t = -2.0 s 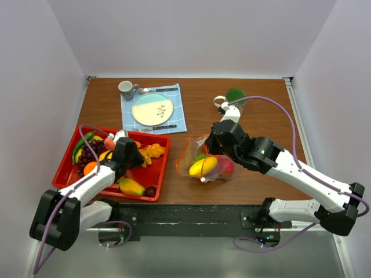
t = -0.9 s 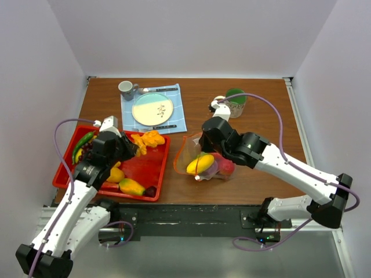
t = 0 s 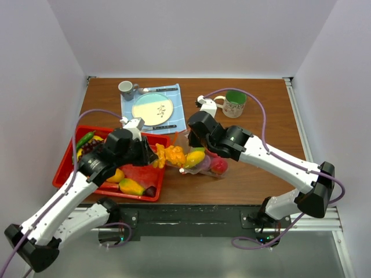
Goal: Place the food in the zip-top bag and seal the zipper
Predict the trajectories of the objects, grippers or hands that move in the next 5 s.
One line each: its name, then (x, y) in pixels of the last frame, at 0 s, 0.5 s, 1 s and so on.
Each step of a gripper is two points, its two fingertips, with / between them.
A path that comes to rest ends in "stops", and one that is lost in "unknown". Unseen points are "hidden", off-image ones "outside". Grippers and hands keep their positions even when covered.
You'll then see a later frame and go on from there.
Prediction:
clear zip-top bag with orange zipper: (198, 155) (196, 155) (196, 155) (199, 155) (208, 147) (211, 155) (219, 157) (216, 157) (213, 160) stops
knobbly orange ginger root: (169, 156) (176, 149) (189, 150) (206, 161) (216, 158) (220, 167) (229, 168) (227, 168) (223, 171) stops
small orange fruit: hidden hidden hidden hidden (136, 145) (136, 145) (136, 145) (138, 150) (141, 153) (155, 151) (186, 159)
long bright yellow fruit: (193, 159) (190, 160) (190, 162) (192, 160) (203, 149) (205, 158) (213, 162) (210, 163) (208, 164) stops
green vegetable: (198, 151) hidden hidden hidden (209, 138) (206, 150) (213, 152) (208, 154) (208, 155) (206, 155) hidden
red apple: (219, 166) (217, 163) (218, 164) (220, 162) (228, 157) (229, 168) (238, 165) (233, 166) (232, 171) stops
robot's left gripper: (153, 156)/(157, 156) (161, 150)/(165, 150) (177, 149)/(181, 149) (184, 147)/(200, 147) (156, 132)/(170, 128) (124, 146)/(137, 139) (123, 145)/(136, 138) (124, 147)/(138, 141) (127, 151)/(139, 146) (141, 140)/(154, 136) (178, 147)/(191, 149)
robot's right gripper: (190, 137)/(190, 137) (192, 138)/(192, 138) (192, 138)/(192, 138) (201, 133)/(201, 133) (217, 128)/(217, 128) (224, 134)/(224, 134) (226, 141)/(226, 141) (225, 141)/(225, 141) (222, 142)/(222, 142) (220, 142)/(220, 142) (216, 140)/(216, 140)

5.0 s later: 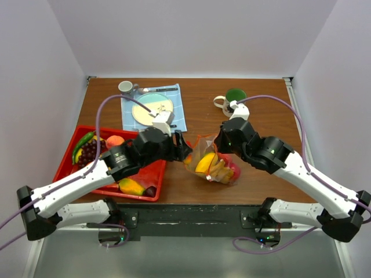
golden-yellow oval fruit: hidden (114, 175) (114, 175) (114, 175) (114, 175) (114, 175) (114, 175) hidden (125, 155) (144, 152) (187, 150)
robot's left gripper: (177, 147)/(190, 149) (199, 150)/(212, 153) (203, 148)/(220, 152) (185, 138)/(199, 142) (123, 146)/(139, 138) (113, 175)/(125, 162) (112, 182)/(123, 169) (114, 180)/(122, 171) (116, 165)/(125, 156) (137, 153)/(148, 148) (190, 167)/(201, 170)
robot's right gripper: (216, 140)/(216, 140) (215, 141)/(215, 141) (219, 140)/(219, 140) (222, 137)/(222, 137) (218, 140)/(218, 140) (214, 146)/(214, 146) (213, 148)/(213, 148) (214, 148)/(214, 148) (213, 147)/(213, 147) (209, 145)/(209, 145) (212, 143)/(212, 143)

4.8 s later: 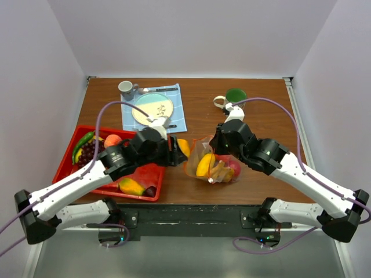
clear zip-top bag with orange zipper: (212, 160) (214, 162) (217, 163) (216, 163) (215, 162) (198, 161) (212, 158) (209, 154) (204, 150) (200, 145) (200, 145)
knobbly orange ginger root: (221, 172) (225, 172) (228, 173) (226, 173) (223, 173) (201, 179) (219, 172) (214, 170) (208, 169) (202, 167) (202, 167)
golden-yellow oval fruit: (182, 148) (198, 152) (214, 157) (222, 159) (222, 160) (206, 161) (221, 159) (217, 158) (212, 156) (207, 154) (207, 154)
long bright yellow fruit: (205, 166) (208, 167) (210, 168) (209, 167) (207, 165) (193, 164) (204, 158) (202, 153) (198, 148) (194, 144) (195, 144)
green vegetable: hidden hidden (209, 159) hidden hidden (179, 164) (202, 148) hidden hidden hidden hidden
red apple: (232, 169) (234, 169) (236, 170) (234, 171) (232, 172) hidden (230, 166) (224, 167) (217, 167) (211, 167) hidden
robot's left gripper: (175, 158)/(186, 159) (200, 167)/(211, 170) (206, 161)/(222, 165) (180, 159)/(189, 160) (186, 164)/(190, 165) (203, 151)/(203, 151) (195, 158)/(195, 158) (188, 147)/(188, 147) (187, 139)/(187, 139) (185, 135)/(185, 135) (186, 136)/(186, 136)
robot's right gripper: (211, 142)/(211, 142) (215, 143)/(215, 143) (223, 145)/(223, 145) (224, 143)/(224, 143) (222, 142)/(222, 142) (210, 147)/(210, 147) (211, 141)/(212, 141) (215, 150)/(224, 146) (213, 167)/(221, 161) (205, 178)/(214, 171) (196, 177)/(207, 168)

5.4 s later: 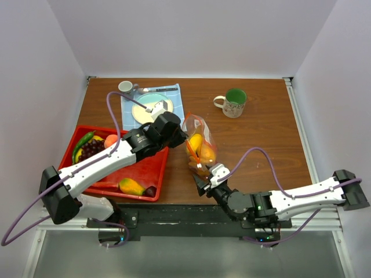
clear zip-top bag with orange zipper: (200, 145) (201, 145) (200, 145) (195, 151) (198, 164) (203, 178) (204, 188) (200, 195) (199, 194) (201, 192) (204, 189)
knobbly orange ginger root: (201, 167) (201, 165) (200, 165) (197, 170) (202, 179) (208, 190) (209, 197) (207, 200) (206, 199) (207, 197) (213, 192)
golden-yellow oval fruit: (207, 154) (207, 153) (207, 152) (202, 155) (203, 163) (205, 173) (204, 179) (200, 182) (200, 181) (201, 180) (204, 178)
long bright yellow fruit: (195, 144) (195, 144) (194, 144) (190, 146) (192, 155) (194, 169) (191, 178) (185, 182) (184, 181) (187, 179) (189, 179)
green vegetable: hidden hidden hidden (179, 157) (185, 169) (190, 186) (190, 195) (186, 200) (185, 197) (188, 196) (191, 196)
purple onion: hidden hidden hidden (187, 167) (193, 179) (199, 194) (200, 202) (197, 205) (196, 204) (198, 203) (203, 200)
red apple: hidden hidden hidden (198, 182) (208, 191) (218, 203) (221, 209) (219, 212) (218, 210) (221, 209) (225, 204)
robot's left gripper: (186, 136)/(186, 136) (187, 136)/(187, 136) (187, 136)/(187, 136) (187, 130)/(187, 130) (181, 110)/(192, 116) (206, 125)/(208, 138) (216, 154)/(212, 168) (213, 160)/(210, 171) (213, 164)/(210, 173) (212, 165)/(210, 173) (211, 169)/(211, 172)
robot's right gripper: (193, 174)/(204, 166) (197, 167)/(209, 161) (203, 161)/(203, 161) (206, 157)/(206, 157) (205, 161)/(205, 161) (207, 168)/(207, 168) (205, 175)/(205, 175) (204, 178)/(204, 178) (203, 178)/(203, 178) (203, 177)/(203, 177) (204, 174)/(204, 174)

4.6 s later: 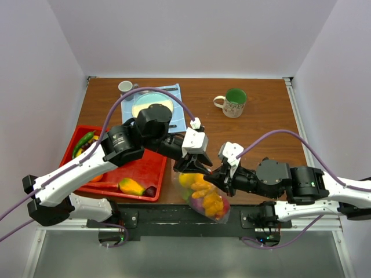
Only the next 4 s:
clear zip-top bag with orange zipper: (201, 192) (205, 188) (209, 185) (228, 171) (244, 164) (236, 164) (219, 161) (211, 150) (212, 144)
knobbly orange ginger root: (208, 196) (213, 192) (220, 187) (243, 172) (263, 164) (253, 168) (233, 170) (225, 159) (231, 148)
golden-yellow oval fruit: (200, 180) (204, 178) (209, 175) (226, 163) (238, 158) (232, 159) (218, 156) (214, 145) (216, 135)
long bright yellow fruit: (187, 179) (189, 180) (191, 180) (209, 171) (224, 168) (218, 166) (204, 158) (199, 140) (202, 133)
green vegetable: (188, 195) (192, 196) (196, 196) (217, 184) (236, 180) (228, 179) (207, 173) (195, 158) (201, 145)
purple onion: (198, 202) (204, 200) (210, 197) (232, 182) (253, 176) (244, 177) (223, 174) (214, 159) (221, 145)
red apple: (221, 207) (226, 204) (232, 199) (245, 185) hidden hidden hidden (220, 170) (224, 159)
robot's left gripper: (212, 166)/(210, 173) (211, 168)/(211, 171) (212, 163)/(212, 165) (202, 150)/(202, 152) (197, 147)/(197, 149) (197, 149)/(197, 150) (195, 147)/(196, 148) (183, 118)/(200, 126) (152, 127)/(172, 129)
robot's right gripper: (203, 177)/(203, 177) (205, 174)/(205, 174) (213, 168)/(213, 168) (239, 151)/(239, 151) (263, 141)/(263, 141) (262, 146)/(262, 146) (226, 151)/(227, 151) (220, 132)/(241, 131) (225, 131)/(246, 132)

